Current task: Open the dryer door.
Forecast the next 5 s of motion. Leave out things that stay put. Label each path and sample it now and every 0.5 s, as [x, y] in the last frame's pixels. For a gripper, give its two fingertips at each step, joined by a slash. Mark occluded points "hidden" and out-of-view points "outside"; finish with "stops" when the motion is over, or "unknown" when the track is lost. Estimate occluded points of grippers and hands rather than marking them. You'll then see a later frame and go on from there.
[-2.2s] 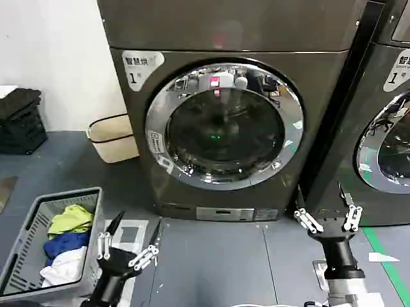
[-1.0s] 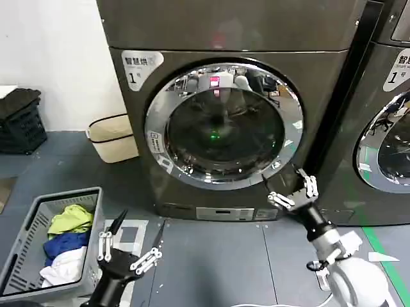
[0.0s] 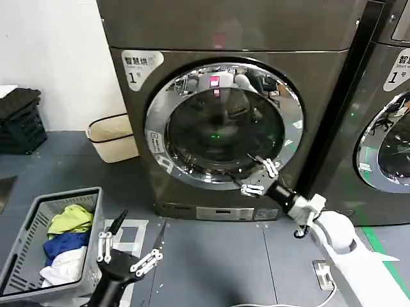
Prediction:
round chrome and glass dryer door: [224, 126] [224, 126] [224, 126] [224, 126] [224, 126] [224, 126] [224, 126] [224, 126] [224, 126] [223, 128] [222, 135]
robot's right gripper: [223, 170]/[239, 152] [210, 164]/[224, 146] [195, 159]/[209, 141] [186, 157]/[200, 139] [178, 156]/[191, 138] [169, 155]/[182, 138] [160, 154]/[173, 137] [151, 151]/[165, 134] [143, 152]/[156, 133] [140, 161]/[151, 140] [152, 186]/[155, 161]

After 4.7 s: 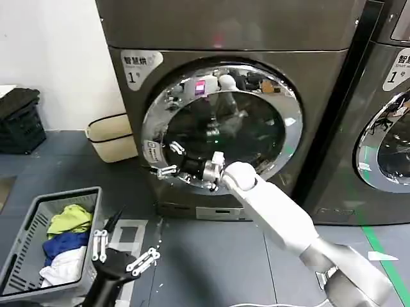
round chrome and glass dryer door: [222, 130] [221, 139] [221, 147] [224, 155] [231, 160] [235, 164] [235, 166] [235, 167] [235, 167] [253, 179] [288, 195]
robot's left gripper: [128, 207]/[163, 220] [127, 207]/[161, 220] [127, 203]/[158, 220] [104, 210]/[126, 236] [88, 202]/[108, 229] [113, 186]/[128, 215] [137, 178]/[147, 207] [155, 178]/[161, 207] [174, 178]/[177, 208] [202, 191]/[201, 222] [227, 213]/[223, 246]
robot's right gripper: [145, 165]/[154, 143] [158, 198]/[157, 170] [170, 221]/[163, 189] [181, 238]/[169, 203] [200, 249]/[186, 211] [218, 243]/[205, 205] [231, 269]/[218, 229] [259, 251]/[257, 214] [325, 234]/[343, 206] [406, 239]/outside outside

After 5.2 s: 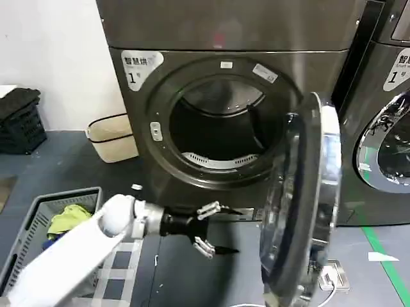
round chrome and glass dryer door: [303, 200] [324, 202] [352, 201] [366, 191] [377, 178] [378, 172] [375, 156] [374, 153] [379, 164] [377, 171] [379, 172]
robot's left gripper: [240, 221]/[235, 254] [280, 232]/[273, 266] [329, 235]/[320, 269] [381, 229]/[374, 264] [359, 199]/[362, 230] [348, 187]/[359, 216] [334, 168]/[353, 191] [326, 160]/[347, 181] [348, 173]/[371, 198] [378, 188]/[404, 227] [284, 222]/[288, 263]

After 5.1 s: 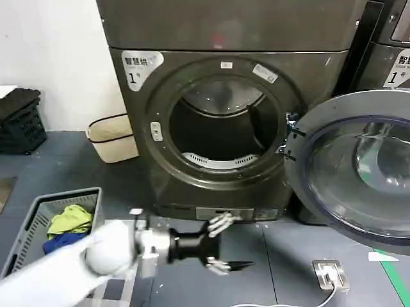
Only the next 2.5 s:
robot's left gripper: [266, 227]/[267, 265] [185, 241]/[174, 265] [124, 238]/[108, 254] [83, 233]/[62, 248] [77, 247]/[53, 261] [73, 245]/[49, 259]

